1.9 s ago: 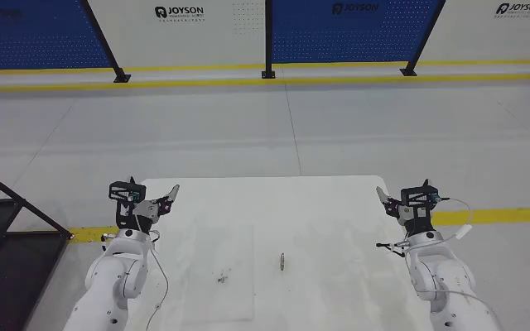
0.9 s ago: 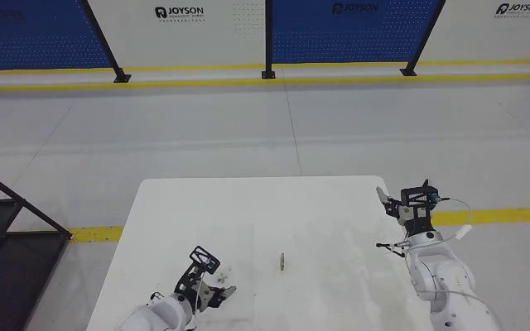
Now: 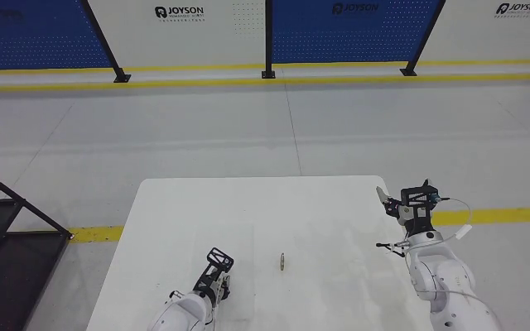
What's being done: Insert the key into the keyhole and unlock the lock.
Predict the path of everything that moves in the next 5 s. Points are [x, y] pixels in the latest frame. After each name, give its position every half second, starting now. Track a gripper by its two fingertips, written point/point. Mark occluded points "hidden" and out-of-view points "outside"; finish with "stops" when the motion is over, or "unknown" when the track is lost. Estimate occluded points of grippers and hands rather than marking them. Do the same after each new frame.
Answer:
brass padlock: [282, 261] [282, 261] [282, 261] [282, 261] [282, 261] [282, 261] [282, 261] [282, 261] hidden hidden [283, 244]
robot's left gripper: [219, 271]/[232, 280] [221, 275]/[229, 281] [224, 277]/[224, 277] [221, 274]/[221, 274] [222, 256]/[222, 257] [218, 245]/[218, 245] stops
robot's right gripper: [375, 188]/[428, 182] [375, 188]/[428, 182] [375, 188]/[428, 182] [375, 188]/[428, 182] [375, 188]/[428, 182] [346, 216]/[398, 201] [277, 284]/[315, 249] [266, 283]/[303, 255] [267, 271]/[298, 253] [278, 259]/[287, 254] [280, 240]/[281, 239]

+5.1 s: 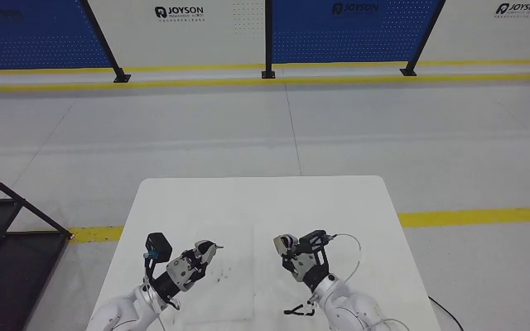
small silver key: [216, 247] [216, 247] [220, 239] [227, 241] [231, 240] [235, 240] [238, 238] [239, 237] [239, 237] [240, 237] [244, 235]
brass padlock: [283, 244] [284, 243] [277, 234] [261, 235] [260, 235] [259, 235] [259, 235] [258, 235] [254, 236] [254, 235] [260, 233]
robot's left gripper: [217, 245]/[218, 245] [217, 245]/[218, 245] [218, 237]/[218, 237] [221, 239]/[221, 239] [225, 238]/[225, 238] [230, 238]/[230, 238] [233, 236]/[233, 236] [234, 235]/[234, 235] [233, 234]/[233, 235] [235, 231]/[233, 240] [232, 230]/[229, 243]
robot's right gripper: [278, 240]/[279, 239] [279, 238]/[279, 238] [271, 229]/[271, 229] [256, 228]/[256, 228] [255, 229]/[255, 228] [255, 229]/[255, 228] [255, 229]/[255, 228] [254, 228]/[254, 227] [248, 230]/[248, 229] [247, 229]/[248, 229] [255, 227]/[256, 226]

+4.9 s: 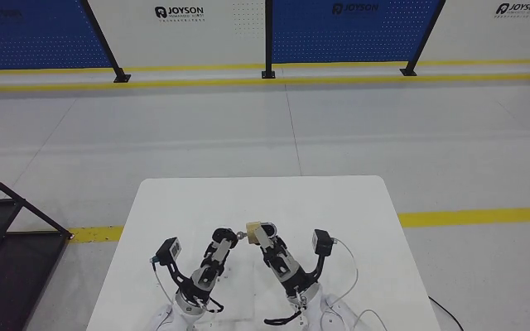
small silver key: [244, 235] [243, 237] [242, 239] [243, 241] [246, 242] [246, 244] [247, 245] [252, 246] stops
robot's left gripper: [231, 230]/[228, 244] [235, 233]/[233, 241] [234, 237]/[234, 237] [237, 239]/[237, 240] [242, 243]/[243, 244] [243, 244]/[244, 245] [243, 245]/[246, 250] [224, 239]/[233, 282] [233, 244]/[241, 289] [249, 247]/[247, 264] [248, 244]/[246, 252]
robot's right gripper: [255, 226]/[256, 226] [251, 229]/[251, 228] [246, 233]/[246, 233] [245, 234]/[246, 234] [250, 232]/[250, 231] [249, 232]/[250, 231] [250, 231]/[250, 231] [258, 230]/[258, 229] stops

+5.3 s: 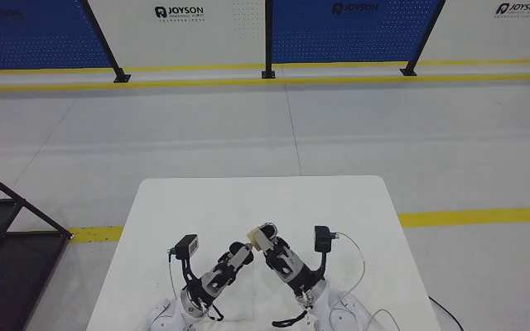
small silver key: [251, 244] [250, 245] [249, 246] [249, 247] [248, 247] [248, 246] [248, 245] [250, 242] [240, 255] [228, 272] [225, 274]
brass padlock: [262, 236] [260, 238] [260, 239] [259, 240] [259, 240] [260, 239] [261, 239] [263, 236] [248, 247] [232, 262] [229, 264]
robot's left gripper: [249, 246]/[248, 249] [248, 247]/[248, 247] [246, 247]/[246, 247] [247, 247]/[248, 247] [246, 249]/[247, 249] [247, 245]/[248, 246] [248, 246]/[248, 247] [242, 243]/[249, 251] [197, 231]/[224, 269] [159, 228]/[190, 257] [163, 227]/[196, 255]
robot's right gripper: [255, 230]/[255, 229] [252, 233]/[253, 232] [252, 234]/[252, 234] [252, 234]/[252, 234] [251, 234]/[252, 234] [251, 234]/[251, 234] [251, 234]/[252, 233] [254, 231]/[254, 231] [244, 234]/[245, 233] [220, 274]/[221, 274] [212, 280]/[243, 260]

